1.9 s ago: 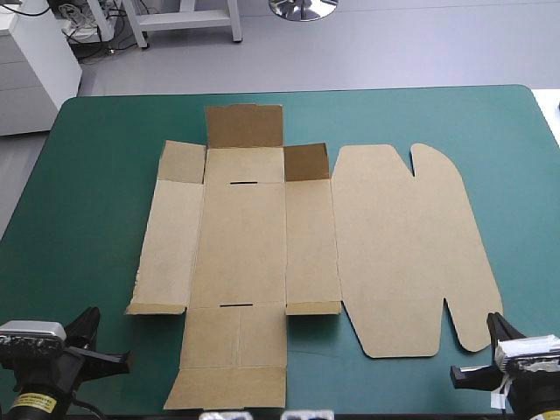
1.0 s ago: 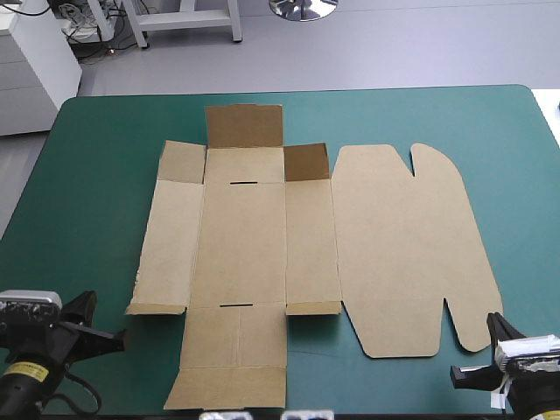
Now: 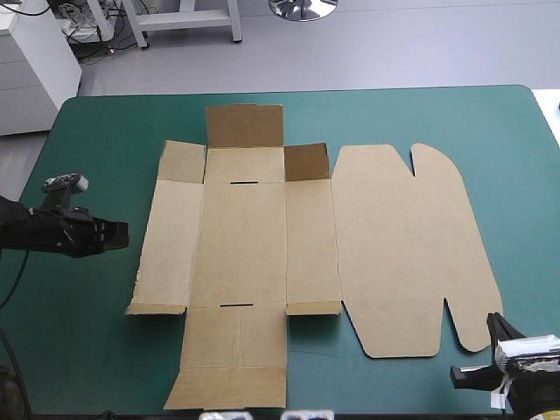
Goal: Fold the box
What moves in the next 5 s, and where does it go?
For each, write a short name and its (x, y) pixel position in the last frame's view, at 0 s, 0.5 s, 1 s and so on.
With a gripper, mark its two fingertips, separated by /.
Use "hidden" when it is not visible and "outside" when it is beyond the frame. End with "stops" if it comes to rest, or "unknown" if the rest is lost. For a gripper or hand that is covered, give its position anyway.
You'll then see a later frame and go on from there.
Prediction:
brown cardboard box: (315, 254) (315, 254) (315, 254) (315, 254) (317, 253) (319, 253) (328, 251) (325, 253) (296, 240) (280, 252) (282, 265)
left gripper: (127, 231)/(127, 238) (128, 240)/(127, 246) (139, 241)/(126, 252) (152, 242)/(124, 259) (172, 246)/(145, 263) (192, 250)/(165, 267) (196, 260)/(186, 267) (191, 261)/(186, 265) (168, 227)/(162, 231) (171, 202)/(166, 201) (196, 193)/(193, 189)

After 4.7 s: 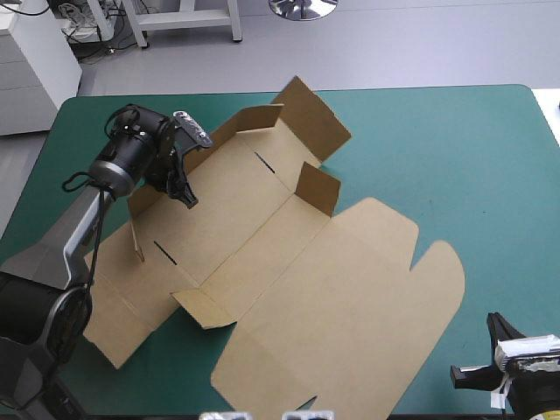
brown cardboard box: (277, 261) (285, 267) (293, 273) (297, 276) (294, 276) (292, 276) (292, 277) (293, 278) (293, 278) (292, 279) (288, 281)
left gripper: (177, 196)/(172, 192) (206, 192)/(203, 187) (236, 188)/(235, 183) (254, 187)/(254, 181) (250, 191)/(250, 184) (247, 194)/(247, 188) (247, 197)/(247, 190) stops
right gripper: (490, 315)/(497, 314) (490, 315)/(497, 314) (490, 315)/(497, 314) (488, 314)/(495, 312) (484, 310)/(491, 308) (480, 305)/(487, 303) (475, 239)/(479, 234) (454, 170)/(457, 164) (425, 144)/(426, 139) (406, 161)/(407, 156) (399, 183)/(400, 178)

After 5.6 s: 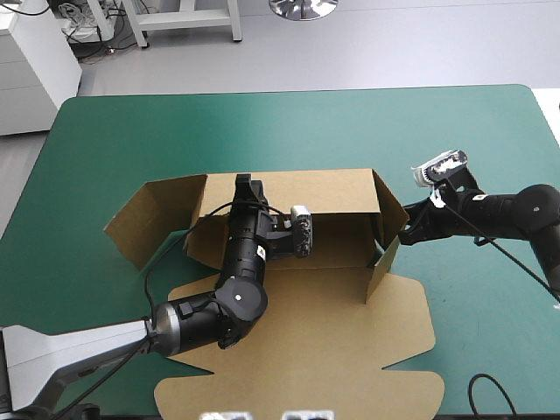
brown cardboard box: (282, 283) (281, 283) (280, 283) (281, 282) (283, 279) (281, 283) (283, 281) (289, 276) (296, 268) (306, 255) (314, 249)
left gripper: (249, 199)/(249, 192) (249, 199)/(249, 193) (249, 199)/(249, 193) (250, 199)/(250, 193) (248, 199)/(248, 192) (249, 199)/(249, 192) (251, 202)/(251, 189) (253, 206)/(253, 182) (258, 216)/(258, 184) (265, 233)/(267, 203) (236, 234)/(234, 207)
right gripper: (395, 216)/(396, 210) (380, 235)/(381, 228) (364, 253)/(365, 247) (348, 252)/(349, 247) (337, 235)/(345, 228) (350, 225)/(362, 218) (358, 217)/(366, 213) (358, 209)/(365, 206) (359, 198)/(366, 196) (364, 182)/(370, 179) (376, 173)/(382, 171)

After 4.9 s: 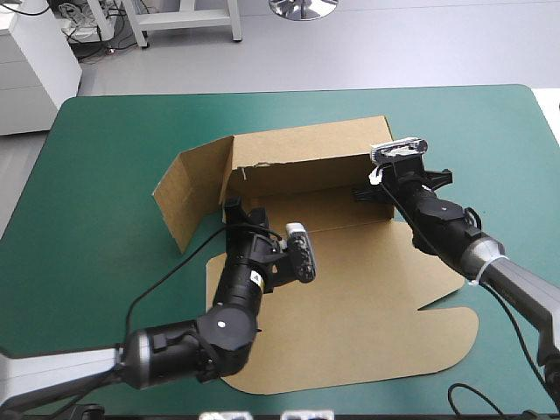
brown cardboard box: (315, 249) (312, 249) (307, 247) (299, 251) (288, 266) (302, 274) (320, 287) (326, 282) (328, 275) (330, 271) (332, 268)
left gripper: (255, 236)/(258, 209) (173, 224)/(153, 201) (120, 214)/(109, 195) (87, 208)/(83, 191) (88, 208)/(84, 190) (91, 207)/(87, 190) (92, 206)/(89, 190) stops
right gripper: (377, 173)/(383, 171) (374, 174)/(380, 171) (374, 173)/(380, 170) (369, 177)/(374, 174) (358, 186)/(363, 183) (374, 192)/(379, 189) (395, 200)/(401, 197) (391, 196)/(397, 194) (378, 192)/(384, 190) (374, 193)/(385, 190) (372, 195)/(390, 191)

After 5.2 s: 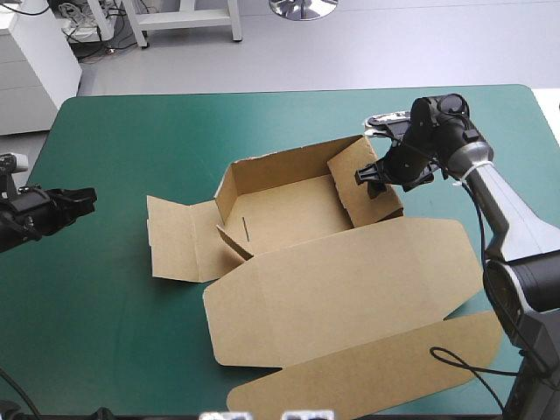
brown cardboard box: (333, 267) (345, 254) (358, 240) (307, 207) (287, 215) (297, 226) (310, 237) (320, 245) (321, 245) (323, 245) (326, 244)
left gripper: (95, 207)/(94, 191) (91, 200)/(89, 186) (88, 193)/(84, 182) (127, 216)/(125, 209) (152, 206)/(151, 200) (169, 200)/(168, 194) (185, 196)/(184, 189) (195, 191)/(193, 184) (182, 185)/(179, 178) (185, 180)/(182, 173) (198, 177)/(196, 170)
right gripper: (371, 196)/(392, 192) (396, 184)/(409, 181) (421, 170)/(427, 168) (418, 136)/(423, 133) (388, 137)/(393, 135) (374, 147)/(380, 145) (365, 158)/(371, 155) (358, 166)/(364, 164) (359, 167)/(365, 164) (360, 168)/(367, 165) (363, 168)/(369, 166)

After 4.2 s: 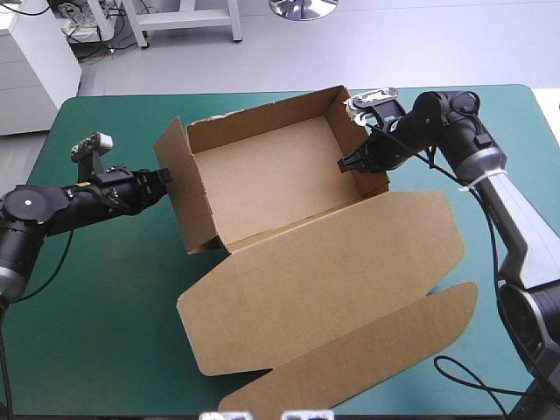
brown cardboard box: (321, 245) (324, 244) (327, 244) (330, 243) (332, 244) (331, 246) (330, 246) (341, 245) (349, 247) (352, 249) (346, 249)
left gripper: (177, 182)/(174, 175) (190, 179)/(187, 172) (203, 176)/(201, 169) (214, 173)/(211, 166) (217, 171)/(214, 164) (224, 175)/(221, 167) (223, 184)/(220, 176) (235, 186)/(232, 178) (243, 191)/(240, 183) stops
right gripper: (359, 167)/(365, 165) (362, 168)/(368, 165) (364, 168)/(371, 166) (367, 169)/(373, 166) (367, 169)/(373, 166) (365, 170)/(371, 167) (364, 170)/(370, 167) (369, 155)/(376, 152) (373, 149)/(379, 146) (373, 150)/(379, 147) (368, 151)/(375, 149)

